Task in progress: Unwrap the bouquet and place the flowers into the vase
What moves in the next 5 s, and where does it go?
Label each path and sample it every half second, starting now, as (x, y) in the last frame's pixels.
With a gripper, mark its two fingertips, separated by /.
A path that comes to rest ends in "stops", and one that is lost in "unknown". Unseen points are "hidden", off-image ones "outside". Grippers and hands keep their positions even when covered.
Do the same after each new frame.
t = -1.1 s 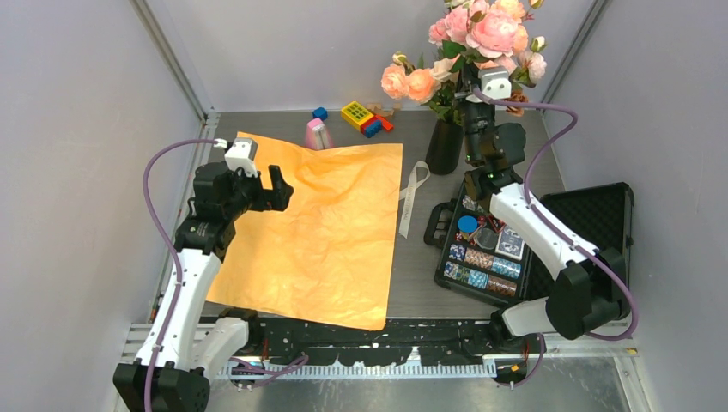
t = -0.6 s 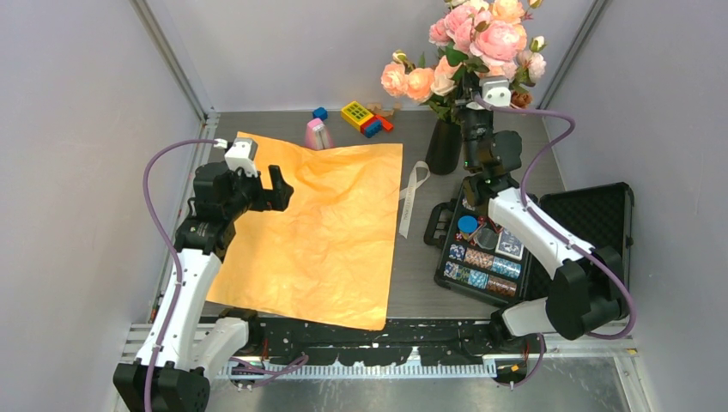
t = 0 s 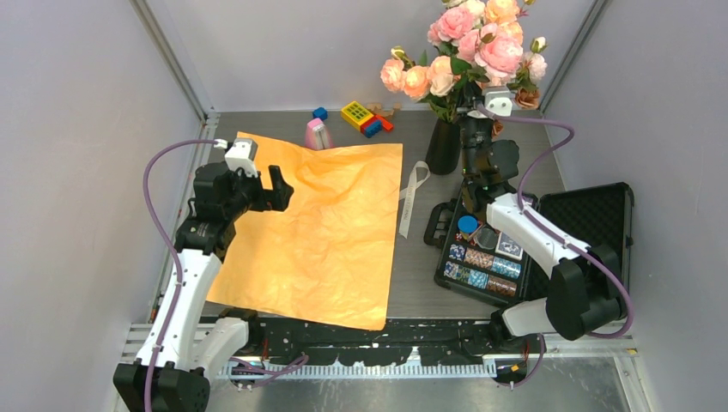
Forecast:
pink rose stem: (487, 67) (487, 73) (490, 76) (492, 71) (493, 66) (494, 70) (495, 74) (485, 96) (490, 101) stops
robot's left gripper: (259, 184)/(292, 187) (259, 184)/(292, 187) (258, 184)/(291, 188) (258, 185)/(291, 188) (258, 184)/(291, 188) (258, 185)/(291, 188) (258, 185)/(291, 188) (258, 185)/(291, 188) (258, 185)/(291, 188) (249, 184)/(284, 185) (218, 187)/(255, 178)
robot's right gripper: (468, 75)/(468, 75) (470, 80)/(470, 80) (475, 83)/(476, 83) (483, 78)/(484, 78) (482, 73)/(482, 73) (481, 79)/(482, 79) (483, 84)/(483, 84) (474, 105)/(479, 105) (464, 121)/(488, 120) (466, 132)/(503, 132) (471, 154)/(504, 158)

